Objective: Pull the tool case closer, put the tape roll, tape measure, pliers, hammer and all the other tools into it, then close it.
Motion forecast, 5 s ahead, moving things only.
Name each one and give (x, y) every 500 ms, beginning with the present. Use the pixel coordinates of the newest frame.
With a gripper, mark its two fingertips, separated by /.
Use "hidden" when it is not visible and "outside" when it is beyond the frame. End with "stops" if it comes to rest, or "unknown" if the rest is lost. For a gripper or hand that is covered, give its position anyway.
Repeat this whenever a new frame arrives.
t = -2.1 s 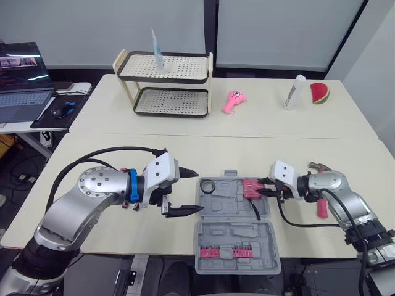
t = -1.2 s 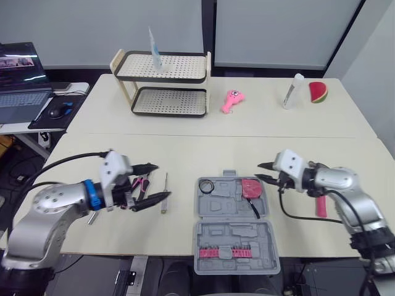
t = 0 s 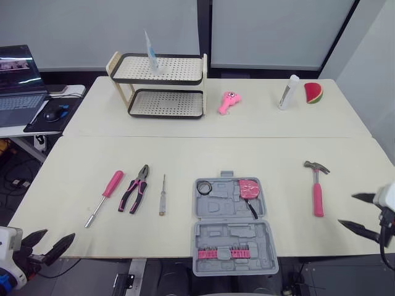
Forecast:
pink and black pliers: (139, 186) (139, 186) (139, 186) (139, 186) (143, 185) (144, 183) (170, 172) (216, 174) (234, 186) stops
left gripper: (48, 230)/(75, 233) (77, 214)/(102, 216) (106, 198)/(128, 199) (136, 183)/(154, 182) (138, 184)/(156, 184) (140, 182)/(154, 181) (171, 168)/(179, 173) (219, 168)/(222, 181) (236, 180)/(236, 194) (235, 181)/(236, 195) (234, 181)/(234, 196)
right gripper: (351, 196)/(338, 220) (320, 188)/(311, 215) (288, 179)/(285, 209) (257, 171)/(259, 204) (256, 173)/(258, 207) (257, 173)/(259, 207) (265, 174)/(265, 207) (277, 183)/(274, 216) (260, 183)/(256, 214) (246, 183)/(245, 203) (238, 185)/(237, 196)

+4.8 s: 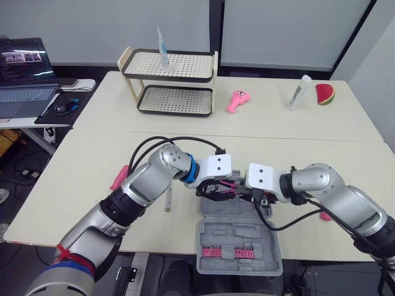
pink and black pliers: (233, 187) (231, 187) (228, 188) (227, 199) (226, 203) stops
left gripper: (235, 181)/(235, 195) (219, 179)/(219, 200) (194, 178)/(191, 209) (185, 188)/(182, 222) (187, 187)/(184, 220) (187, 183)/(186, 216) (187, 181)/(187, 214) (167, 177)/(173, 207) (143, 172)/(155, 198) (137, 177)/(151, 197) (162, 196)/(170, 208)
right gripper: (238, 184)/(238, 196) (241, 182)/(240, 193) (246, 180)/(245, 191) (240, 193)/(240, 200) (237, 198)/(238, 205) (236, 200)/(236, 206) (223, 196)/(223, 199) (225, 190)/(225, 192) (231, 183)/(232, 186) (242, 185)/(243, 188) (260, 200)/(261, 203)

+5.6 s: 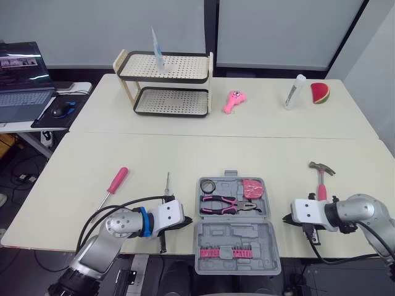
gray tool case: (236, 226) (235, 225) (235, 220) (236, 211) (237, 203) (238, 200) stops
pink and black pliers: (226, 205) (227, 204) (228, 200) (230, 192) (231, 186) (232, 183) stops
pink tape measure: (252, 189) (253, 189) (255, 186) (256, 179) (254, 172) stops
left gripper: (191, 218)/(193, 221) (198, 216)/(199, 218) (203, 208)/(204, 210) (205, 200)/(206, 202) (207, 194)/(208, 196) (207, 191)/(208, 193) (208, 191)/(209, 192) (194, 193)/(197, 196) (125, 206)/(137, 213) (55, 219)/(77, 231) (46, 223)/(69, 232)
right gripper: (283, 218)/(283, 221) (270, 220)/(270, 223) (266, 214)/(267, 216) (266, 205)/(266, 207) (265, 196)/(266, 199) (265, 194)/(265, 196) (265, 193)/(266, 195) (274, 193)/(274, 197) (311, 194)/(309, 204) (349, 194)/(344, 210) (360, 193)/(351, 219)

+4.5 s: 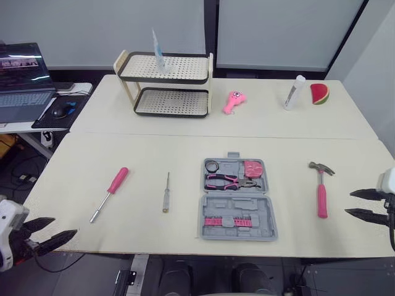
small clear screwdriver: (166, 195) (166, 195) (166, 195) (166, 195) (166, 195) (166, 195) (170, 192) (156, 184) (197, 188) (230, 193) (234, 200)
left gripper: (55, 219)/(77, 231) (46, 223)/(69, 232) (77, 216)/(101, 223) (108, 209)/(133, 214) (135, 200)/(160, 201) (159, 187)/(179, 186) (169, 190)/(173, 190) (154, 183)/(159, 184) (197, 187)/(199, 190) (231, 192)/(233, 196) (234, 198)/(236, 202)
right gripper: (349, 194)/(344, 210) (360, 193)/(351, 219) (323, 181)/(319, 211) (285, 169)/(288, 203) (263, 164)/(269, 200) (262, 168)/(270, 203) (261, 170)/(268, 205) (264, 169)/(270, 205) (275, 181)/(277, 215) (284, 191)/(282, 223) (286, 193)/(284, 225)

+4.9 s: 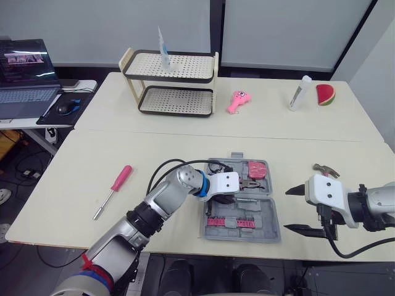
left gripper: (234, 198)/(235, 202) (236, 200)/(238, 204) (240, 184)/(241, 200) (233, 185)/(234, 196) (234, 193)/(235, 196) (233, 189)/(235, 192) (173, 194)/(179, 197) (73, 209)/(89, 212) (53, 218)/(75, 223) (93, 200)/(113, 216) (170, 168)/(180, 197)
right gripper: (285, 193)/(283, 226) (288, 191)/(286, 223) (288, 192)/(286, 224) (287, 191)/(285, 223) (285, 190)/(283, 223) (283, 185)/(280, 217) (307, 178)/(298, 206) (350, 173)/(330, 196) (363, 189)/(342, 209) (357, 186)/(336, 202) (336, 167)/(318, 181)

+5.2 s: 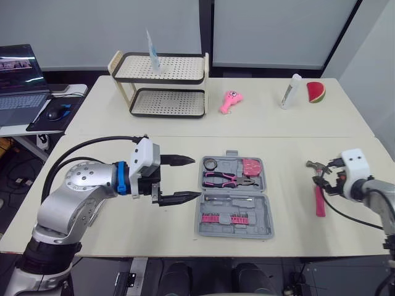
pink-handled hammer: (322, 188) (322, 188) (320, 189) (315, 197) (302, 205) (299, 207) stops
left gripper: (196, 161)/(202, 194) (202, 165)/(208, 197) (207, 162)/(213, 196) (207, 163)/(212, 197) (207, 176)/(211, 212) (207, 176)/(212, 213) (208, 177)/(213, 214) (212, 178)/(217, 215) (219, 179)/(224, 217) stops
right gripper: (328, 164)/(313, 179) (325, 172)/(310, 179) (320, 176)/(314, 178) (312, 184)/(305, 186) (299, 193)/(293, 194) (297, 194)/(290, 196) (294, 180)/(296, 194) (294, 174)/(297, 191) (300, 185)/(293, 194) (299, 188)/(292, 196) (300, 190)/(293, 197)

